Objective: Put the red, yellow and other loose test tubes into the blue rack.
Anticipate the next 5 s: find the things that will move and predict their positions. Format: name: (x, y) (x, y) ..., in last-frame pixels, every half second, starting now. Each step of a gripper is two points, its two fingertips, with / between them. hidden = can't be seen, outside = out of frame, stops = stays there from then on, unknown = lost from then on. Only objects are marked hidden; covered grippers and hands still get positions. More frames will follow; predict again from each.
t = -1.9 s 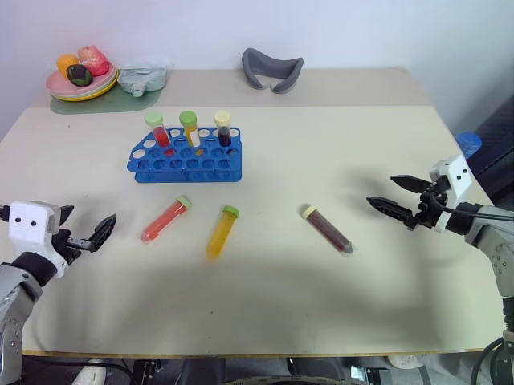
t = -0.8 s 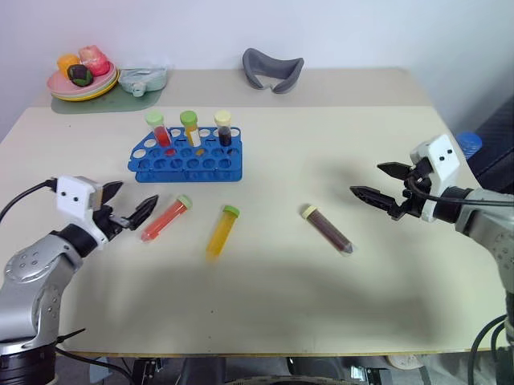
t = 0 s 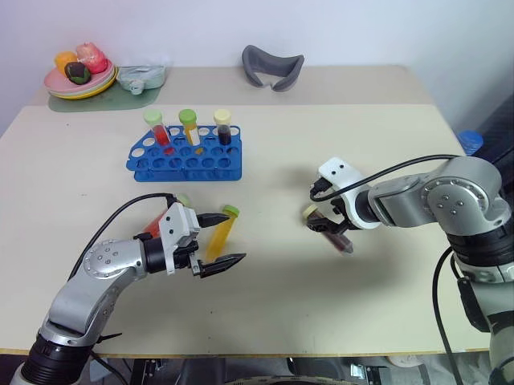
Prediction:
dark brown test tube with cream cap: (328, 229) (328, 229) (328, 229) (301, 200) (256, 152) (232, 139) (214, 136) (214, 137) stops
yellow test tube with green cap: (222, 233) (222, 233) (222, 233) (221, 233) (220, 233) (218, 233) (215, 233) (215, 233) (215, 233) stops
red test tube with pale green cap: (165, 219) (165, 219) (165, 219) (165, 219) (163, 218) (161, 219) (157, 221) stops
left gripper: (230, 217)/(247, 254) (230, 224)/(247, 261) (230, 217)/(249, 255) (207, 206)/(229, 238) (168, 187)/(197, 210) (153, 181)/(185, 199) (145, 177)/(179, 192) (147, 179)/(181, 194) stops
right gripper: (328, 207)/(307, 225) (328, 211)/(307, 229) (324, 215)/(312, 225) (297, 186)/(286, 196) (252, 136)/(240, 148) (230, 124)/(217, 134) (214, 122)/(198, 129) (214, 123)/(197, 130) (212, 123)/(195, 131) stops

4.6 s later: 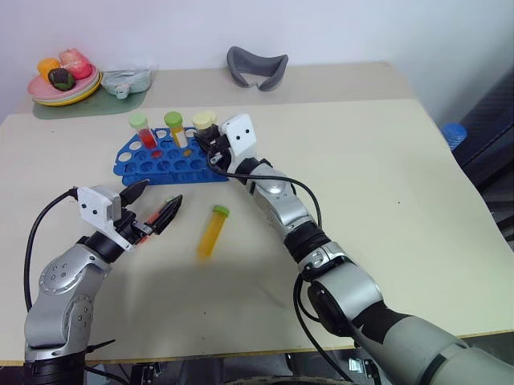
dark brown test tube with cream cap: (210, 140) (210, 140) (210, 140) (207, 150) (212, 156) (214, 156) (219, 155) stops
yellow test tube with green cap: (211, 233) (211, 233) (211, 233) (211, 233) (213, 233) (217, 233) (217, 232) (218, 230) (216, 228) (211, 226) (207, 223)
red test tube with pale green cap: (154, 221) (154, 221) (154, 221) (154, 221) (156, 221) (159, 221) (163, 219) stops
left gripper: (149, 180)/(182, 194) (149, 180)/(183, 195) (149, 180)/(183, 195) (150, 179)/(183, 195) (149, 180)/(182, 197) (164, 177)/(194, 194) (189, 198)/(216, 215) (201, 219)/(225, 234) (203, 222)/(224, 235) (202, 220)/(218, 231) (201, 219)/(212, 226)
right gripper: (211, 125)/(194, 133) (211, 125)/(194, 133) (211, 125)/(194, 133) (210, 138)/(194, 144) (206, 103)/(175, 128) (278, 182)/(266, 219) (294, 196)/(287, 236) (304, 207)/(300, 248) (304, 213)/(300, 256) stops

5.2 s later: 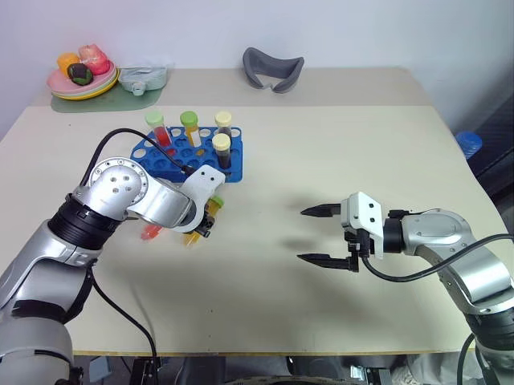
yellow test tube with green cap: (203, 221) (202, 220) (198, 220) (182, 217) (178, 183) (159, 120) (173, 129) (187, 138) (187, 144) (189, 153) (190, 155)
red test tube with pale green cap: (165, 218) (165, 218) (164, 218) (161, 217) (149, 209) (136, 199) stops
left gripper: (200, 215)/(211, 222) (200, 213)/(211, 220) (195, 211)/(207, 219) (180, 208)/(193, 216) (173, 174)/(191, 180) (148, 114)/(170, 114) (163, 124)/(183, 124) (177, 135)/(196, 135) (178, 140)/(197, 140) (169, 137)/(205, 144) (117, 135)/(160, 143)
right gripper: (300, 213)/(296, 256) (299, 214)/(295, 257) (299, 215)/(295, 258) (298, 217)/(293, 259) (293, 216)/(290, 260) (290, 213)/(284, 255) (287, 201)/(275, 241) (284, 190)/(266, 228) stops

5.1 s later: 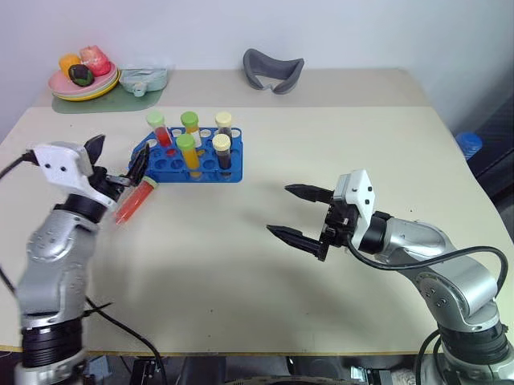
red test tube with pale green cap: (135, 200) (133, 200) (134, 199) (127, 203) (114, 182) (119, 138) (136, 132) (146, 139) (147, 142) (150, 142) (151, 141)
left gripper: (104, 135)/(148, 143) (111, 143)/(141, 191) (129, 178)/(148, 201) (123, 189)/(139, 204) (115, 172)/(127, 182) (112, 130)/(130, 132) (123, 125)/(144, 122) (133, 133)/(153, 130) (134, 136)/(154, 132) (137, 136)/(157, 133) (139, 136)/(159, 133)
right gripper: (284, 188)/(266, 226) (279, 185)/(263, 224) (279, 185)/(262, 223) (279, 186)/(261, 224) (279, 188)/(261, 227) (273, 187)/(256, 226) stops

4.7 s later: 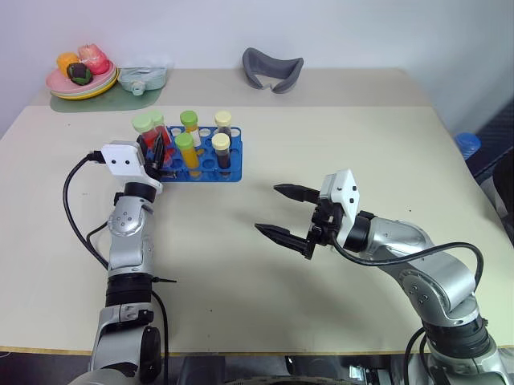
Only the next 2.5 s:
red test tube with pale green cap: (153, 141) (151, 142) (149, 142) (150, 147) (155, 157) (156, 156)
left gripper: (141, 136)/(161, 133) (138, 136)/(158, 133) (136, 136)/(155, 134) (136, 141)/(159, 140) (127, 150)/(164, 154) (94, 172)/(137, 180)
right gripper: (273, 187)/(255, 225) (273, 187)/(254, 225) (272, 188)/(254, 226) (272, 188)/(254, 226) (281, 186)/(262, 223) (317, 177)/(297, 209)

